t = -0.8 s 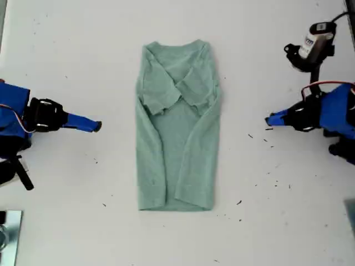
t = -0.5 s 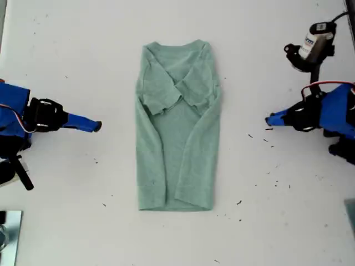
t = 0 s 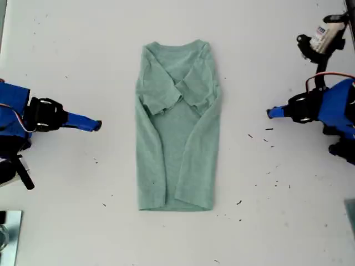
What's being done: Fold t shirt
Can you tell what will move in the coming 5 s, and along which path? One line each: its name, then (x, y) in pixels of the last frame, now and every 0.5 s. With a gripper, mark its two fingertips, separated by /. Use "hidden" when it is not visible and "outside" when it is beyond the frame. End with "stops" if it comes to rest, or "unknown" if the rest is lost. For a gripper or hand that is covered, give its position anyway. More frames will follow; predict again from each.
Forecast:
green t-shirt: (177, 127) (177, 127) (177, 127) (177, 127) (177, 127) (177, 127) (177, 127) (177, 129) (177, 140) (176, 132) (175, 111)
robot's left gripper: (92, 129)/(94, 129) (91, 118)/(91, 118) (80, 139)/(80, 139) (71, 184)/(71, 184) (83, 188)/(98, 195) (120, 186)/(135, 195) (136, 189)/(153, 199) (134, 186)/(148, 194) (144, 195)/(145, 195) (152, 208)/(152, 208) (159, 124)/(160, 124)
robot's right gripper: (275, 108)/(272, 109) (276, 117)/(272, 115) (281, 125)/(279, 124) (255, 159)/(252, 160) (241, 169)/(211, 178) (223, 176)/(195, 185) (220, 178)/(193, 187) (209, 183)/(192, 189) (205, 189)/(204, 190) (195, 182)/(194, 182) (189, 111)/(187, 111)

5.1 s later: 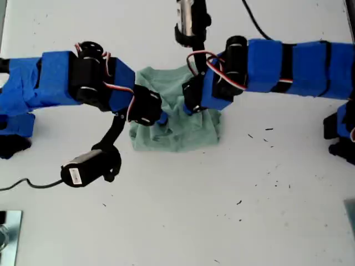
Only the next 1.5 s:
robot's left gripper: (158, 120)/(160, 120) (104, 46)/(121, 41) (88, 109)/(90, 108) (91, 133)/(95, 133)
robot's right gripper: (190, 105)/(187, 106) (232, 48)/(209, 40) (259, 110)/(246, 108) (271, 126)/(269, 126)

